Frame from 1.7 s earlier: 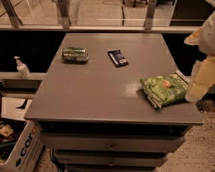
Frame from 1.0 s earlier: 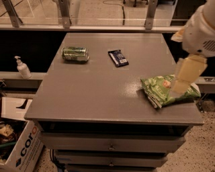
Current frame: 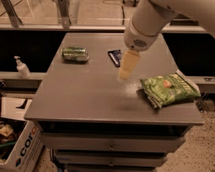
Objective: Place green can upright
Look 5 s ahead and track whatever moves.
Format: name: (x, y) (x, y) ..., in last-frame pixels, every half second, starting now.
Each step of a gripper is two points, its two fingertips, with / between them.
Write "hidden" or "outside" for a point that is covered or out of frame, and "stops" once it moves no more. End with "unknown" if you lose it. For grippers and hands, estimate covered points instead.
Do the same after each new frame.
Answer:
green soda can: (75, 54) (75, 54) (75, 54) (75, 54) (75, 54) (75, 54) (75, 54) (75, 54) (75, 54) (75, 54) (73, 50)
robot gripper: (121, 81)/(126, 32) (114, 76)/(120, 31) (108, 71)/(114, 30) (102, 69)/(108, 30) (91, 65)/(96, 30) (81, 66)/(86, 32) (74, 68)/(79, 36) (70, 68)/(74, 39) (72, 68)/(74, 41) (73, 64)/(74, 48) (72, 59)/(73, 45)

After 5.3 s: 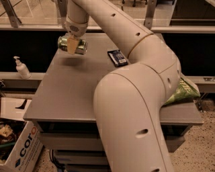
green soda can: (73, 45) (71, 45) (70, 45) (70, 45) (71, 47) (73, 51) (75, 52) (76, 52) stops
robot gripper: (71, 54)/(73, 41) (68, 54)/(71, 41) (66, 53)/(70, 40) (65, 53)/(69, 41) (65, 54)/(69, 42) (67, 56)/(71, 45) (69, 58)/(72, 46) (70, 58)/(73, 47) (70, 58)/(73, 47) (69, 60)/(74, 47) (75, 61)/(83, 45)

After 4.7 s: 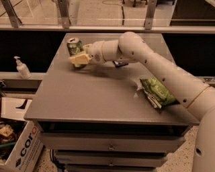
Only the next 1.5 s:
robot gripper: (69, 60)/(74, 46) (78, 62)/(88, 44) (87, 63)/(102, 42) (93, 64)/(112, 40)

